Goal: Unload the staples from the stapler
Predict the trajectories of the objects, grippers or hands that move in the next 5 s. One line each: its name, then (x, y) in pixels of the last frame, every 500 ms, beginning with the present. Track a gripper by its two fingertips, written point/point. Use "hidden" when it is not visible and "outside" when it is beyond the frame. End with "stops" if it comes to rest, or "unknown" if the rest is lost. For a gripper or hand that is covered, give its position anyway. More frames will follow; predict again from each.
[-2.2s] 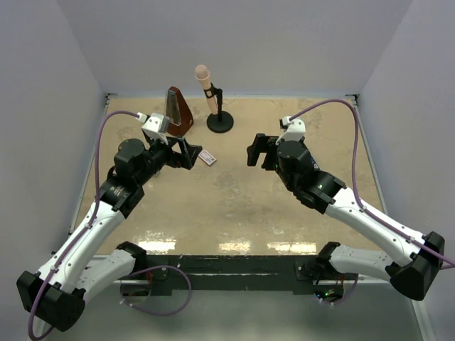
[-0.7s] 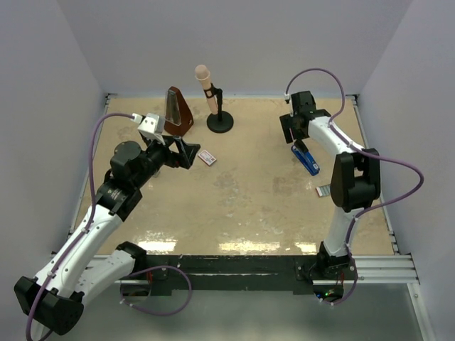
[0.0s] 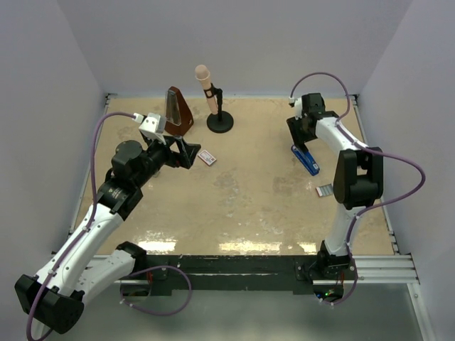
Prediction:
blue stapler: (305, 160) (305, 160) (293, 164) (262, 172) (232, 180) (217, 183) (217, 185) (217, 189) stops
robot's left gripper: (176, 138)/(199, 145) (176, 138)/(199, 145) (177, 138)/(199, 145) (178, 144)/(199, 145) (185, 160)/(199, 159) (198, 171)/(206, 169) (203, 174)/(209, 173) (206, 172)/(207, 172) (207, 176)/(209, 175) (209, 178)/(210, 178) (209, 178)/(210, 178)
robot's right gripper: (297, 143)/(310, 138) (296, 148)/(306, 144) (296, 149)/(302, 146) (265, 147)/(270, 143) (228, 172)/(233, 167) (214, 177)/(218, 172) (213, 179)/(217, 174) (212, 183)/(216, 178) (211, 183)/(215, 178) (207, 176)/(214, 169) (210, 179)/(214, 175)

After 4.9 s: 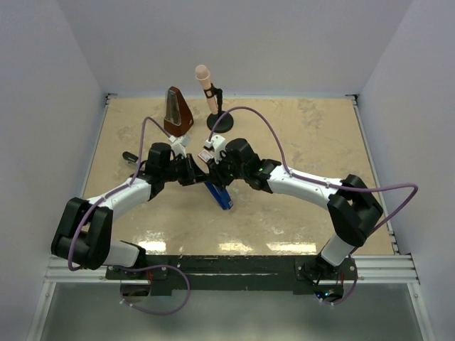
blue stapler: (218, 192) (219, 193) (220, 194) (224, 200) (225, 203) (227, 204) (227, 204) (226, 204) (225, 203) (223, 203) (226, 197)
robot's left gripper: (209, 178)/(210, 178) (208, 179)/(208, 179) (205, 180)/(206, 180) (201, 180)/(201, 180) (197, 180)/(198, 180) (203, 183)/(203, 183) (201, 178)/(201, 178) (201, 178)/(201, 178) (200, 176)/(201, 176) (201, 176)/(201, 176) (199, 171)/(200, 171)
robot's right gripper: (209, 179)/(213, 175) (215, 180)/(219, 175) (228, 187)/(233, 183) (247, 207)/(254, 205) (251, 213)/(265, 212) (227, 194)/(241, 183) (226, 200)/(231, 187) (224, 211)/(222, 199) (223, 212)/(220, 201) (221, 210)/(220, 206) (222, 203)/(221, 199)

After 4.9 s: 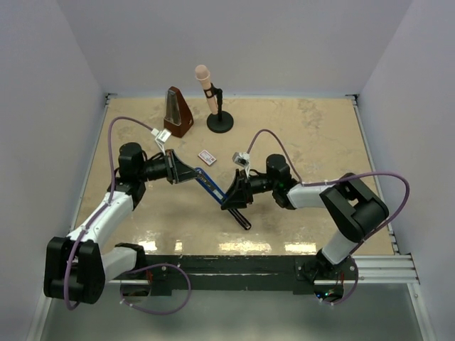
blue stapler: (223, 199) (234, 192) (256, 187) (263, 194) (263, 199) (260, 203) (259, 202) (256, 202) (249, 195) (227, 186) (215, 192)
robot's left gripper: (200, 173)/(200, 173) (191, 163)/(197, 163) (171, 163)/(189, 162) (143, 160)/(166, 156) (131, 162)/(155, 155) (130, 162)/(155, 155) (130, 162)/(154, 155) (130, 162)/(154, 155) (135, 161)/(160, 155) (174, 158)/(190, 163) (190, 164)/(197, 172)
robot's right gripper: (221, 206)/(221, 201) (229, 195)/(231, 192) (246, 184)/(253, 182) (255, 189)/(263, 187) (260, 197)/(267, 194) (262, 200)/(268, 196) (260, 199)/(265, 195) (259, 197)/(264, 192) (245, 189)/(253, 186) (217, 190)/(222, 187) (209, 196)/(210, 192)

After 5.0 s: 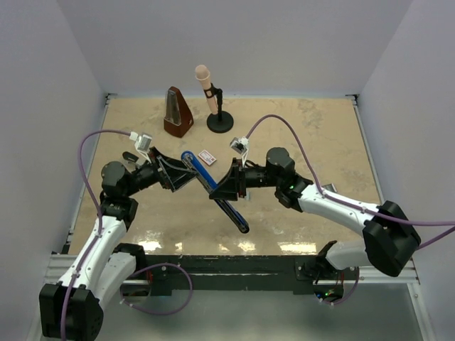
blue stapler: (215, 192) (214, 196) (213, 194) (210, 193) (210, 192) (212, 194) (221, 193) (228, 194) (234, 194) (249, 182) (267, 165)
robot's left gripper: (190, 164)/(197, 172) (195, 171)/(196, 174) (196, 173)/(197, 174) (193, 173)/(195, 172) (193, 173)/(195, 172) (193, 176)/(196, 174) (182, 170)/(190, 167) (160, 168)/(173, 162) (141, 175)/(155, 164) (140, 175)/(154, 164) (137, 176)/(151, 164)
robot's right gripper: (209, 196)/(210, 192) (209, 201)/(209, 197) (211, 187)/(218, 179) (204, 194)/(215, 184) (208, 193)/(215, 186) (209, 193)/(212, 190) (220, 193)/(223, 189) (223, 206)/(224, 202) (224, 205)/(225, 201) (266, 151)/(270, 150) (275, 149)/(279, 147)

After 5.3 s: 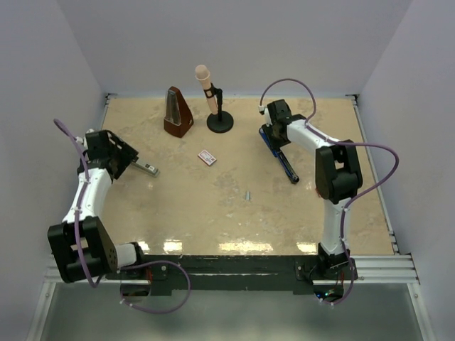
grey and black stapler: (141, 164) (141, 164) (142, 164) (148, 170) (165, 190) (171, 196) (172, 196) (173, 196) (181, 194) (192, 187) (198, 182)
robot's left gripper: (124, 167)/(136, 153) (102, 155)/(112, 140) (121, 163)/(128, 151) (140, 163)/(147, 153) (154, 184)/(160, 174) (144, 175)/(153, 160) (125, 176)/(134, 162) (131, 177)/(140, 164) (135, 175)/(144, 164) (155, 174)/(162, 166) (174, 172)/(179, 167)
robot's right gripper: (274, 148)/(280, 145) (272, 140)/(283, 136) (263, 127)/(276, 121) (228, 148)/(239, 139) (196, 176)/(207, 168) (173, 183)/(185, 172) (163, 190)/(175, 178) (162, 190)/(170, 181) (165, 188)/(169, 183) (189, 178)/(193, 173) (190, 175)/(194, 170)

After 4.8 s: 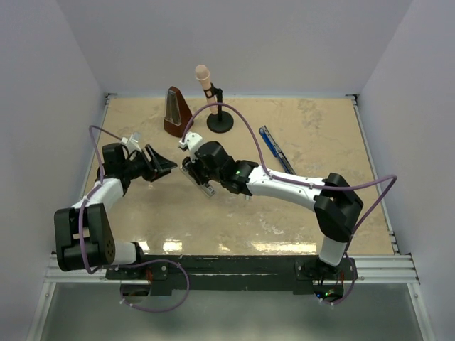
grey and black stapler: (198, 180) (198, 183) (197, 185) (197, 187) (198, 190) (200, 193) (202, 198) (202, 203) (202, 204) stops
robot's left gripper: (170, 170)/(176, 164) (177, 174)/(180, 169) (179, 173)/(182, 169) (183, 172)/(183, 171) (183, 173)/(183, 173) (175, 174)/(175, 174) (173, 179)/(173, 179) stops
robot's right gripper: (190, 172)/(195, 167) (189, 176)/(194, 171) (187, 177)/(192, 172) (185, 181)/(194, 172) (189, 176)/(192, 173) (210, 177)/(214, 173) (231, 206)/(236, 202) (235, 216)/(250, 209) (205, 199)/(218, 188) (195, 213)/(203, 203) (200, 209)/(203, 205)

